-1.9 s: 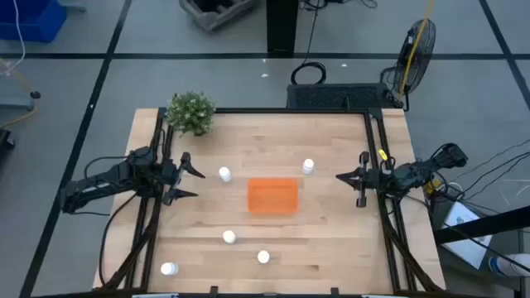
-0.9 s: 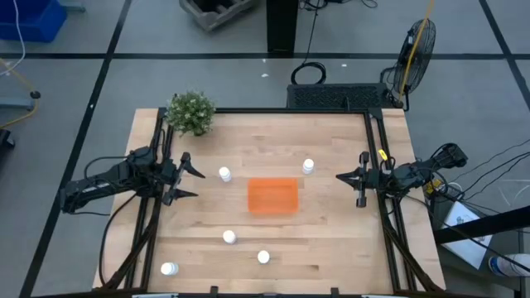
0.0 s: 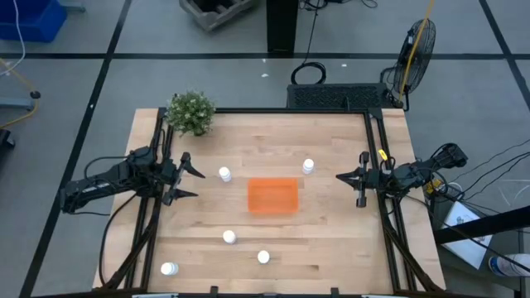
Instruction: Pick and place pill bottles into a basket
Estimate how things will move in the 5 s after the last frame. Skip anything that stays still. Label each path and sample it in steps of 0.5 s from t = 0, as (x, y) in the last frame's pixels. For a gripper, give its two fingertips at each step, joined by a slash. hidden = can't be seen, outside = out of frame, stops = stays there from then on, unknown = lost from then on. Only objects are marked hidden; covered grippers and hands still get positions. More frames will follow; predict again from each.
robot's right gripper: (337, 176)/(337, 176) (340, 169)/(340, 169) (346, 165)/(346, 165) (343, 163)/(343, 163) (327, 158)/(327, 158) (309, 149)/(309, 148) (303, 158)/(311, 149) (302, 162)/(312, 151) (304, 165)/(315, 155) (303, 169)/(314, 159) (307, 168)/(314, 161)

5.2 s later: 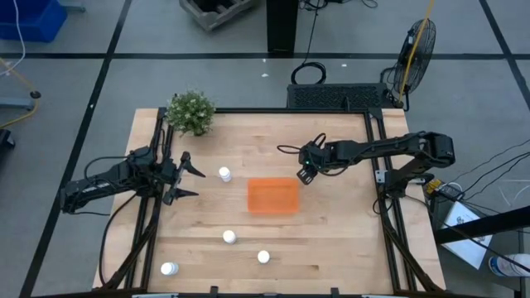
robot's right gripper: (307, 168)/(313, 163) (302, 163)/(307, 158) (290, 182)/(293, 175) (286, 188)/(290, 182) (286, 193)/(289, 186) (285, 195)/(289, 186) (282, 195)/(286, 183) (271, 229)/(270, 215) (268, 264)/(264, 245) stops

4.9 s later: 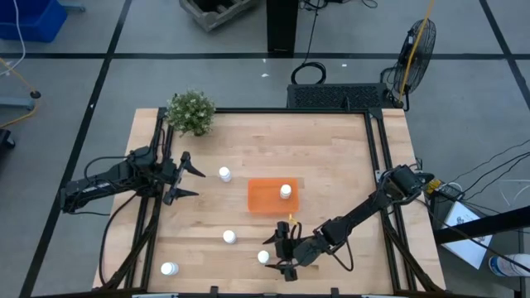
white pill bottle: (263, 257) (263, 257) (263, 257) (261, 251) (273, 211) (284, 197) (287, 198) (285, 199) stops
robot's right gripper: (265, 265)/(263, 244) (262, 267)/(260, 246) (261, 264)/(260, 252) (259, 256)/(258, 246) (270, 214)/(272, 204) (281, 198)/(284, 190) (284, 199)/(287, 192) (280, 202)/(283, 195) (279, 204)/(284, 194) (284, 203)/(287, 192) (312, 192)/(312, 192)

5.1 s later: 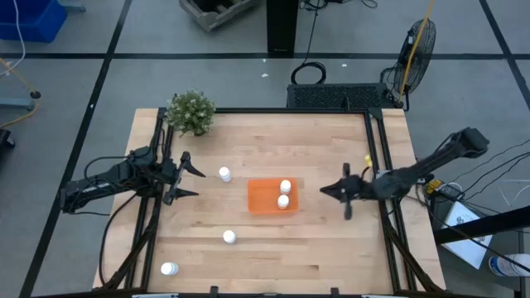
robot's left gripper: (205, 178)/(199, 194) (205, 178)/(199, 194) (205, 177)/(199, 194) (205, 177)/(199, 194) (205, 177)/(199, 193) (199, 168)/(192, 187) (196, 169)/(186, 185) (199, 177)/(195, 184) (202, 178)/(201, 179) (215, 179)/(215, 181) (218, 163)/(221, 177)
robot's right gripper: (320, 190)/(320, 189) (341, 181)/(341, 181) (336, 175)/(336, 175) stops

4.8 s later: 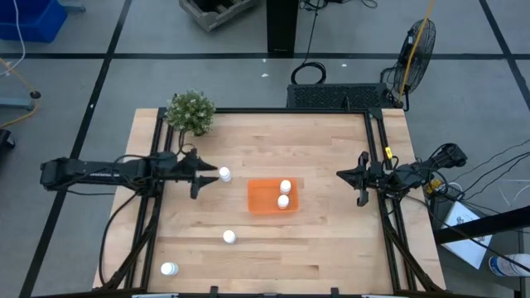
white pill bottle: (225, 174) (225, 174) (225, 174) (225, 174) (225, 173) (230, 183) (224, 205) (216, 222) (211, 228) (206, 234) (234, 205)
robot's left gripper: (218, 169)/(219, 179) (218, 162)/(222, 177) (222, 163)/(227, 178) (225, 164)/(230, 179) (226, 166)/(229, 176) (233, 177)/(233, 184) (231, 200)/(226, 209) (211, 229)/(201, 236) (173, 253)/(160, 254) (198, 241)/(186, 247) (238, 194)/(235, 205)

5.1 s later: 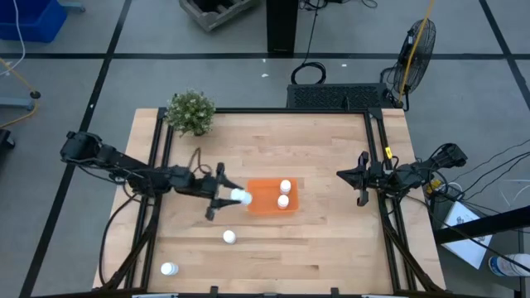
white pill bottle: (285, 187) (285, 187) (285, 187) (288, 186) (289, 183) (287, 184) (287, 191) (287, 198) (286, 203) (285, 209) (283, 215)
white pill bottle: (283, 202) (283, 202) (283, 202) (283, 200) (284, 196) (282, 194) (281, 202) (281, 208) (279, 214) (278, 220) (276, 226)
white pill bottle: (241, 197) (249, 180) (267, 184) (273, 183) (273, 182) (273, 188) (272, 195) (272, 201) (271, 206) (269, 212) (268, 218)
orange basket: (272, 195) (272, 195) (272, 195) (274, 194) (275, 194) (274, 198) (272, 204) (270, 209) (269, 213) (267, 218) (265, 223)
robot's left gripper: (244, 189)/(242, 201) (252, 173)/(251, 184) (270, 178)/(269, 188) (274, 176)/(275, 186) (272, 177)/(274, 187) (273, 185)/(273, 194) (273, 192)/(273, 201) (272, 197)/(272, 207) (271, 202)/(271, 212) (271, 209)/(270, 218) (270, 214)/(268, 223)

